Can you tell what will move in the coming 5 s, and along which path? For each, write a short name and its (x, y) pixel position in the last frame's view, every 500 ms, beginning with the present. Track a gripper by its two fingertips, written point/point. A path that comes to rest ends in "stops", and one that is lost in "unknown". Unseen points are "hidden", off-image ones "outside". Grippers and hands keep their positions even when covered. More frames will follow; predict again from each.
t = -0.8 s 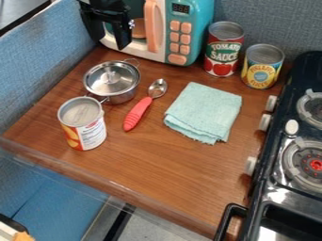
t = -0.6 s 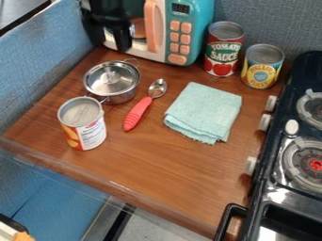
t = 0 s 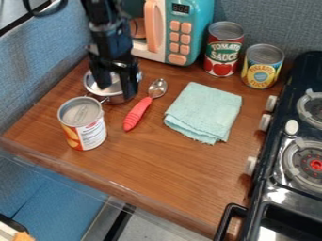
spoon with red handle: (145, 105) (145, 105) (144, 104) (144, 103) (151, 86) (146, 63) (85, 57) (38, 81) (34, 108) (58, 125) (83, 146)
can with orange and white label: (82, 124) (82, 124) (82, 124) (82, 124) (82, 124) (82, 124) (82, 124) (82, 124) (82, 124) (96, 136) (123, 156)
black robot gripper: (104, 87)/(130, 97) (112, 104)/(137, 114) (117, 109)/(138, 118) (123, 115)/(138, 122) (129, 98)/(143, 105) (121, 77)/(137, 84) (58, 72)/(73, 79) (10, 98)/(27, 105) (6, 121)/(23, 128) (26, 138)/(43, 146) (52, 161)/(69, 170)

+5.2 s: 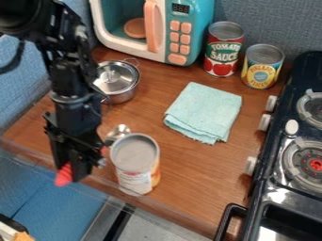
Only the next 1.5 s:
spoon with red handle: (93, 155) (114, 156) (117, 131) (121, 127)
can with orange and white label: (135, 164) (152, 170) (158, 171) (161, 172)
black robot gripper: (63, 171)/(80, 180) (87, 173)/(106, 181) (90, 148)/(108, 155) (95, 142)/(112, 149)

